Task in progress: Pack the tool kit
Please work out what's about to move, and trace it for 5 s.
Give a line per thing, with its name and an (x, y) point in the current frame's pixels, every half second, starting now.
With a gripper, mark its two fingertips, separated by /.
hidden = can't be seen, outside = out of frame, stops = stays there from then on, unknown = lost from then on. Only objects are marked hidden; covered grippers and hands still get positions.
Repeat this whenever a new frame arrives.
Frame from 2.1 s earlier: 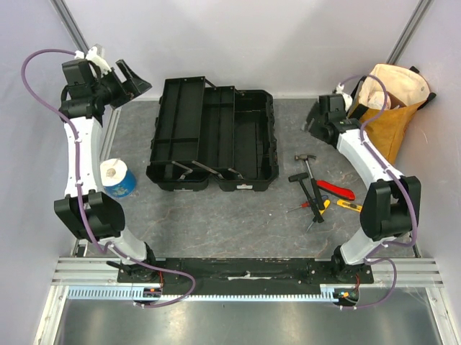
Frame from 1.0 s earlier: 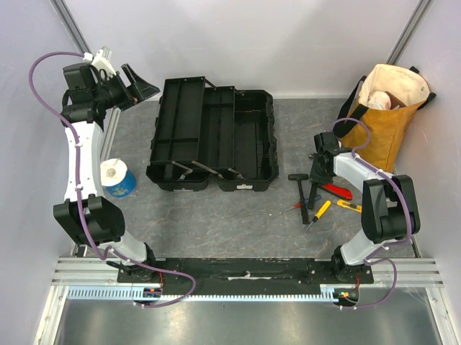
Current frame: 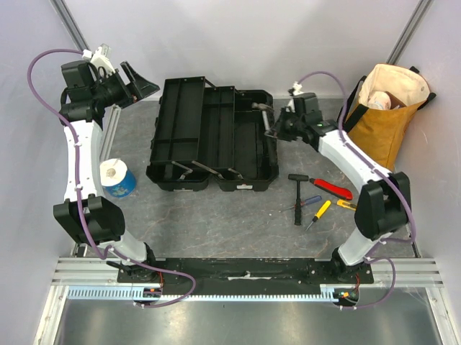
claw hammer with black grip: (268, 130) (254, 137) (248, 141) stops
black mallet: (298, 198) (298, 198) (298, 198) (298, 198) (298, 198) (298, 198) (298, 198) (298, 186) (282, 153) (264, 141) (247, 152)
robot's left gripper: (144, 94)/(157, 87) (143, 95)/(157, 88) (143, 95)/(157, 88) (144, 95)/(157, 88) (147, 99)/(160, 93) (147, 104)/(160, 97) (146, 104)/(159, 97) (146, 106)/(160, 99) (144, 106)/(158, 99) stops
robot's right gripper: (270, 134)/(270, 134) (254, 141)/(254, 141) (248, 138)/(251, 139) (253, 122)/(261, 123) (291, 151)/(309, 156) (291, 176)/(310, 180) (294, 188)/(304, 190) (300, 178)/(300, 178) (291, 131)/(291, 131) (265, 130)/(265, 130) (240, 142)/(240, 142)

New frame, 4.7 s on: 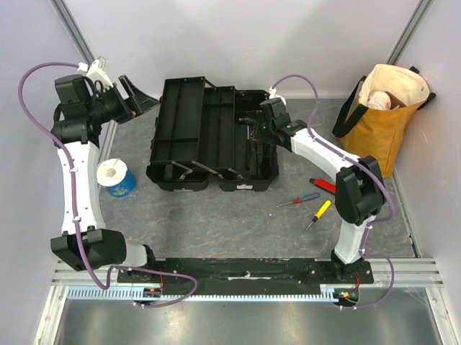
black mallet: (254, 147) (239, 157) (234, 158) stops
blue and red screwdriver: (299, 201) (299, 201) (299, 201) (299, 201) (299, 201) (299, 203) (302, 198) (280, 140) (230, 126) (206, 142) hidden
robot's left gripper: (142, 108)/(157, 101) (144, 111)/(158, 103) (143, 110)/(157, 103) (168, 107)/(181, 104) (208, 113)/(219, 119) (208, 113)/(219, 119) (210, 114)/(221, 121) (231, 115)/(241, 121) (209, 114)/(226, 114) (178, 106)/(198, 104) (179, 107)/(198, 104)
robot's right gripper: (254, 136)/(254, 136) (235, 152)/(235, 152) (237, 146)/(243, 148) (281, 117)/(288, 120) (314, 176)/(323, 184) (310, 196)/(318, 204) (316, 188)/(316, 188) (304, 114)/(304, 114) (227, 102)/(227, 102) (207, 120)/(210, 120) (213, 121)/(222, 121)

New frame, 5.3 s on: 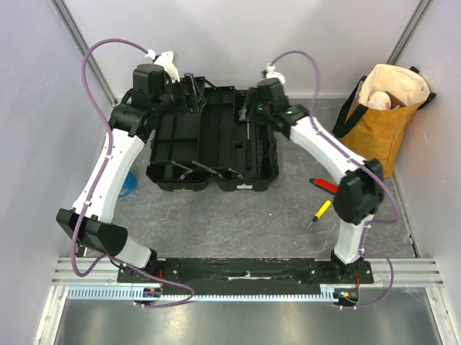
yellow-handled screwdriver: (318, 215) (318, 215) (318, 215) (315, 207) (286, 153) (232, 138) (211, 144) (206, 145) (202, 144) stops
robot's left gripper: (185, 102)/(204, 100) (195, 98)/(212, 97) (192, 98)/(210, 95) (183, 97)/(200, 92) (177, 94)/(194, 89) (171, 96)/(189, 92) (169, 102)/(187, 97) (168, 101)/(186, 96) (179, 98)/(195, 95) stops
robot's right gripper: (243, 112)/(257, 115) (313, 169)/(330, 178) (318, 199)/(334, 209) (322, 203)/(323, 203) (307, 140)/(307, 140) (230, 126)/(230, 126) (207, 130)/(208, 130) (213, 129)/(222, 130) (294, 131)/(305, 138) (317, 165)/(332, 183) (328, 172)/(331, 193)

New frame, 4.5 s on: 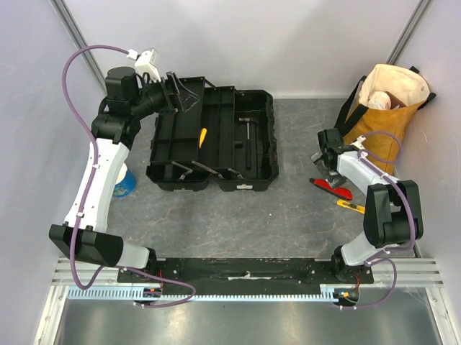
red utility knife: (331, 189) (331, 188) (331, 182) (329, 176) (324, 160) (297, 140) (271, 119) (242, 104) (206, 102) (189, 106) (185, 111)
robot's left gripper: (182, 98)/(197, 97) (180, 98)/(196, 97) (179, 98)/(195, 96) (176, 96)/(193, 94) (204, 99)/(216, 102) (240, 118)/(251, 122) (246, 124)/(256, 127) (241, 126)/(243, 126) (188, 112)/(191, 112) (191, 122)/(193, 121) (181, 120)/(190, 118)
robot's right gripper: (319, 165)/(332, 184) (328, 173)/(330, 194) (334, 174)/(332, 193) (329, 175)/(329, 181) (325, 156)/(327, 163) (281, 113)/(286, 118) (250, 108)/(254, 111) (246, 104)/(261, 111) (262, 102)/(279, 112) (266, 109)/(282, 120) (265, 114)/(281, 125)

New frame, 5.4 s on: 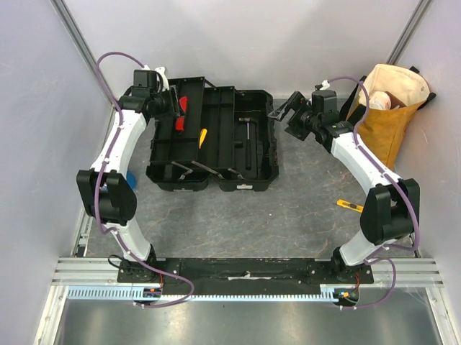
yellow box cutter: (355, 208) (355, 208) (355, 208) (355, 208) (356, 205) (351, 192) (322, 160) (279, 120) (266, 113) (251, 108) (205, 100)
robot's left gripper: (172, 116)/(182, 114) (168, 106)/(182, 104) (172, 99)/(188, 97) (174, 100)/(189, 98) (174, 100)/(189, 98) (187, 101)/(200, 99) (226, 115)/(238, 116) (251, 126)/(263, 129) (257, 127)/(259, 128) (252, 122)/(252, 122) (196, 109)/(196, 109)
robot's right gripper: (271, 116)/(285, 129) (313, 148)/(329, 165) (349, 184)/(356, 205) (350, 198)/(351, 218) (350, 202)/(350, 208) (351, 197)/(351, 198) (319, 157)/(319, 158) (273, 118)/(273, 118) (262, 118)/(263, 118) (259, 107)/(275, 117) (263, 107)/(280, 116)

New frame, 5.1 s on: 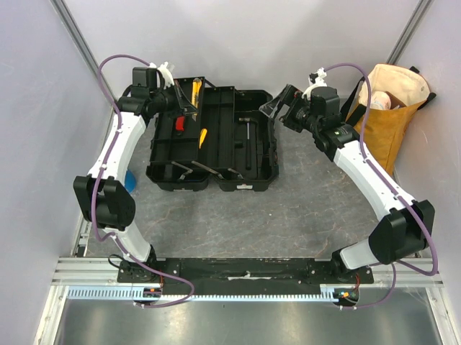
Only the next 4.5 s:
black cantilever toolbox: (212, 135) (212, 135) (212, 135) (212, 135) (212, 135) (212, 135) (212, 135) (211, 132) (208, 130) (204, 131)
red utility knife: (181, 115) (181, 115) (181, 115) (181, 115) (181, 115) (181, 115) (181, 115) (188, 109) (190, 107) (177, 110)
yellow box cutter: (196, 98) (195, 111) (195, 116) (195, 116) (195, 116) (195, 116) (195, 116) (202, 110) (200, 109) (187, 113)
robot's left gripper: (196, 110)/(196, 110) (196, 122)/(197, 122) (189, 123)/(197, 119) (150, 101)/(161, 93) (141, 123)/(150, 116) (156, 145)/(163, 141) (157, 143)/(161, 142) (153, 131)/(157, 130) (155, 102)/(158, 102) (162, 78)/(162, 78)
robot's right gripper: (262, 108)/(280, 117) (263, 111)/(281, 121) (264, 113)/(282, 123) (269, 124)/(287, 134) (269, 135)/(286, 144) (268, 140)/(284, 149) (277, 144)/(292, 155) (276, 141)/(291, 153) (270, 134)/(283, 146) (258, 140)/(271, 150)

